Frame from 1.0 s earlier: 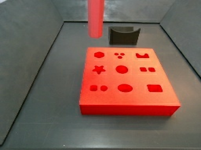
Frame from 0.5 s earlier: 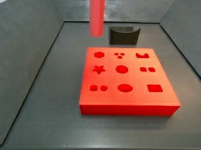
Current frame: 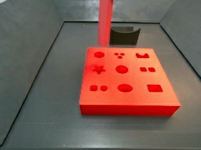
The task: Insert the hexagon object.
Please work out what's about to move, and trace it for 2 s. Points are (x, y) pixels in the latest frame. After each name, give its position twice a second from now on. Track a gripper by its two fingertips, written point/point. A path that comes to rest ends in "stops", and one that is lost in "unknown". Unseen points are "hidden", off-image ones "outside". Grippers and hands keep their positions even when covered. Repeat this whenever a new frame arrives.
red hexagonal peg: (106, 17) (102, 24) (102, 25) (99, 31) (99, 39)
gripper: (114, 0)/outside (109, 14)/(96, 11) (109, 16)/(96, 13) (105, 22)/(93, 19) (104, 29)/(92, 27)

